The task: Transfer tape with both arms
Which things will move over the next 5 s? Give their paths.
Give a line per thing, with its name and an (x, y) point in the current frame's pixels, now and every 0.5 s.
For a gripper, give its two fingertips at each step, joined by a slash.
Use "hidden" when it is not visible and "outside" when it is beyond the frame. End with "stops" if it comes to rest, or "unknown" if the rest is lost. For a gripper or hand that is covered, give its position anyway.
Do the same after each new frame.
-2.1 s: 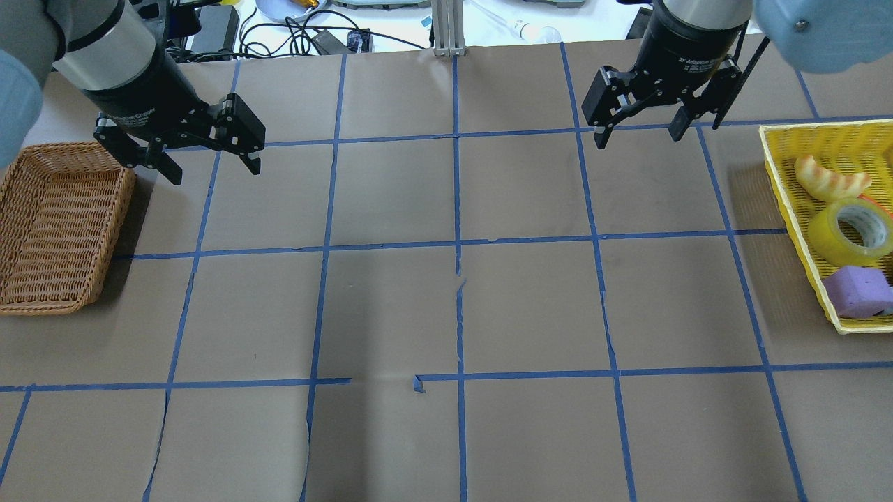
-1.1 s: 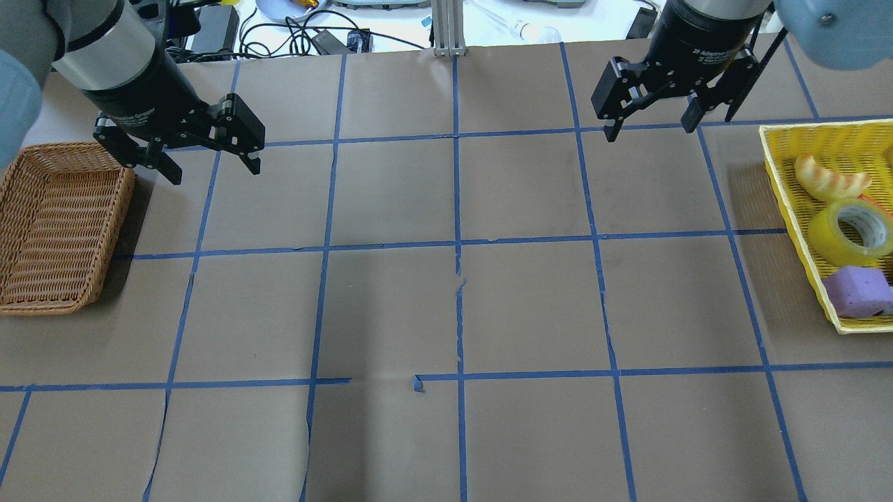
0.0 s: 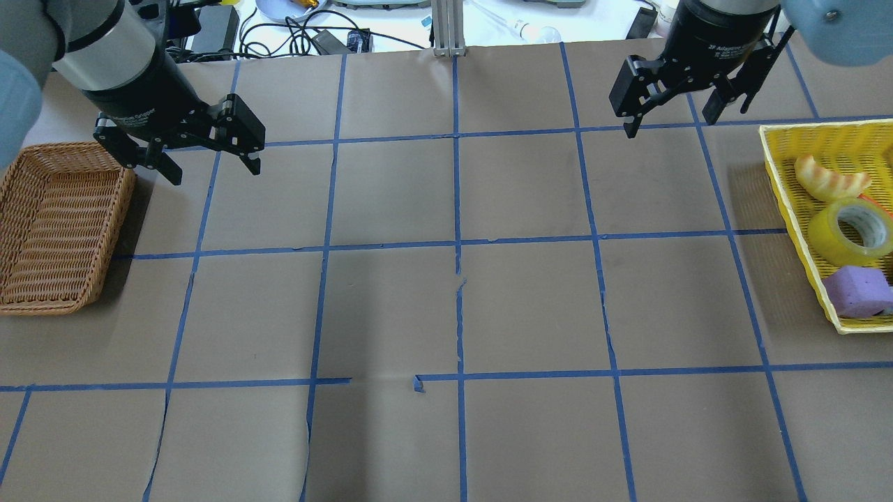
yellow tape roll: (851, 233) (851, 233) (851, 233) (851, 233) (851, 233) (851, 233) (852, 233) (857, 234) (871, 221) (855, 155) (696, 159)
robot's right gripper: (631, 132)/(704, 120) (647, 131)/(720, 121) (779, 122)/(846, 121) (815, 156)/(873, 155) (805, 201)/(861, 198) (825, 218)/(884, 216) (813, 233)/(870, 235) (820, 240)/(854, 241) (845, 217)/(859, 217) (829, 149)/(845, 148) (660, 149)/(673, 150)

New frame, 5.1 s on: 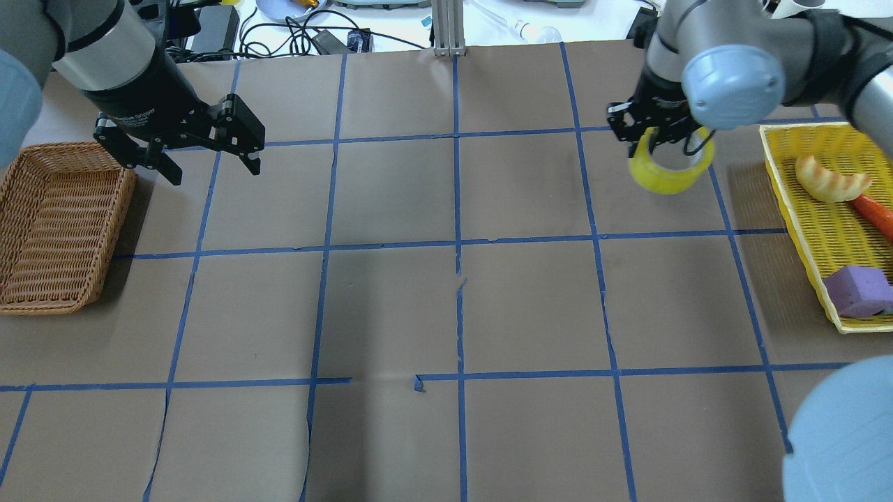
yellow tape roll: (671, 160) (512, 196) (457, 220) (452, 229) (452, 229) (452, 229) (452, 229) (452, 229) (452, 229) (449, 226) (413, 211)
robot's left gripper: (183, 180)/(255, 169) (183, 180)/(255, 169) (183, 180)/(255, 169) (185, 180)/(257, 171) (224, 168)/(292, 155) (339, 191)/(398, 186) (401, 213)/(453, 211) (397, 201)/(447, 201) (397, 208)/(445, 208) (401, 221)/(442, 222) (415, 218)/(426, 218)
robot's right gripper: (633, 153)/(646, 154) (481, 185)/(493, 188) (429, 209)/(439, 212) (421, 208)/(448, 215) (477, 151)/(531, 159) (612, 117)/(669, 115) (708, 112)/(768, 100) (704, 115)/(768, 105) (653, 123)/(720, 109) (645, 150)/(713, 133) (647, 155)/(717, 138)

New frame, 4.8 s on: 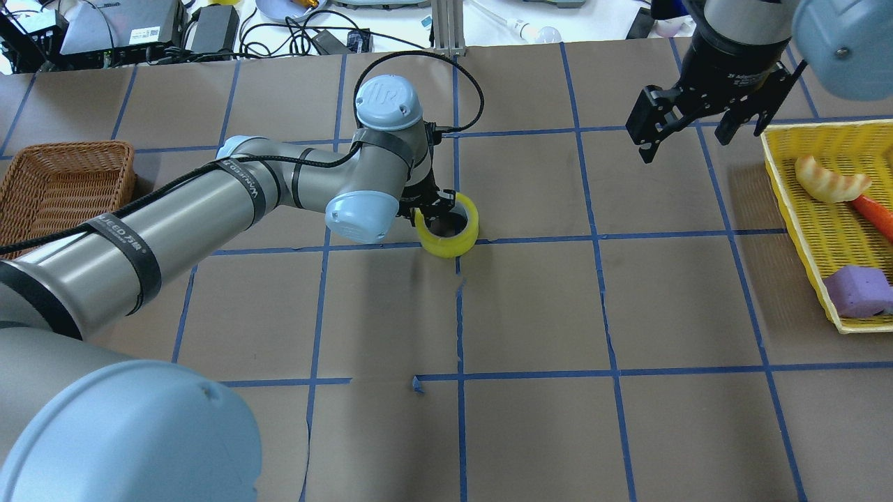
yellow tape roll: (446, 224) (363, 190) (280, 156) (156, 168) (93, 185) (60, 209) (62, 220) (68, 224) stops
robot's left gripper: (412, 222)/(432, 222) (390, 199)/(402, 199) (261, 152)/(273, 152) (118, 162)/(130, 163) (44, 190)/(54, 192) (25, 206)/(35, 208) (28, 212)/(38, 214) (9, 204)/(45, 213) (10, 164)/(59, 170) (90, 138)/(159, 134) (190, 154)/(264, 146)
robot's right gripper: (647, 157)/(717, 140) (646, 152)/(716, 136) (645, 154)/(714, 138) (642, 157)/(711, 142) (641, 158)/(710, 142) (643, 157)/(712, 141) (642, 151)/(713, 137) (631, 151)/(704, 142) stops

